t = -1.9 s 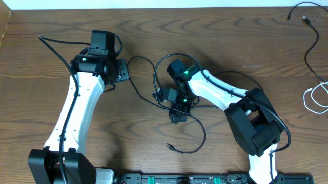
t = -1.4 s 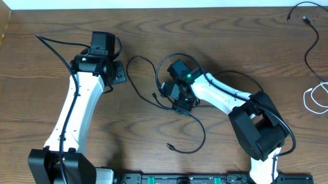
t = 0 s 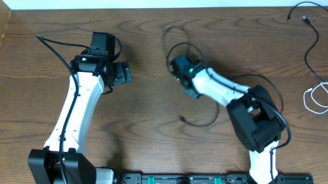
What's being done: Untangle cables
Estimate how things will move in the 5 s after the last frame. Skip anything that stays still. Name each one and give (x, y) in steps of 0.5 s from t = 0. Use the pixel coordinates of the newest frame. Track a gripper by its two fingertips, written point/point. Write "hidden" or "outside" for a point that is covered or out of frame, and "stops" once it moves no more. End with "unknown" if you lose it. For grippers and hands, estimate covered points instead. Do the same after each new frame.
long black USB cable: (216, 81) (246, 85) (276, 89) (294, 91) (294, 91) (294, 91) (296, 91) (299, 90) (303, 90) (309, 85) (316, 80)
robot's right gripper: (201, 85)/(201, 85) (259, 59)/(259, 59) (326, 83)/(326, 83) outside (309, 56)/outside (258, 64)/(282, 68) (250, 88)/(274, 91) (246, 102)/(270, 105) (263, 104)/(287, 113) (308, 110)/(327, 130) outside

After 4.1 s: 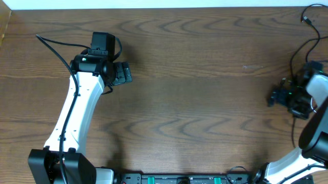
long black USB cable: (303, 89) (310, 84) (317, 79) stops
robot's left gripper: (100, 78)/(125, 73) (100, 78)/(125, 73) (100, 78)/(125, 73) (100, 78)/(125, 73) (100, 78)/(125, 73) (100, 78)/(125, 73) (100, 78)/(125, 73) (96, 77)/(122, 73) (95, 56)/(122, 51) (90, 83)/(116, 84) (91, 99)/(115, 96)
robot's right gripper: (270, 105)/(294, 116) (318, 113)/outside (326, 110)/outside (314, 83)/outside (260, 85)/(285, 92) stops

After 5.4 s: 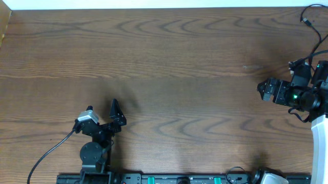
robot's right gripper: (259, 86)/(284, 92) (259, 86)/(284, 92) (259, 86)/(284, 92) (259, 86)/(284, 92) (262, 83)/(289, 86) (242, 102)/(266, 102) (246, 102)/(272, 103) (240, 104)/(268, 101) stops

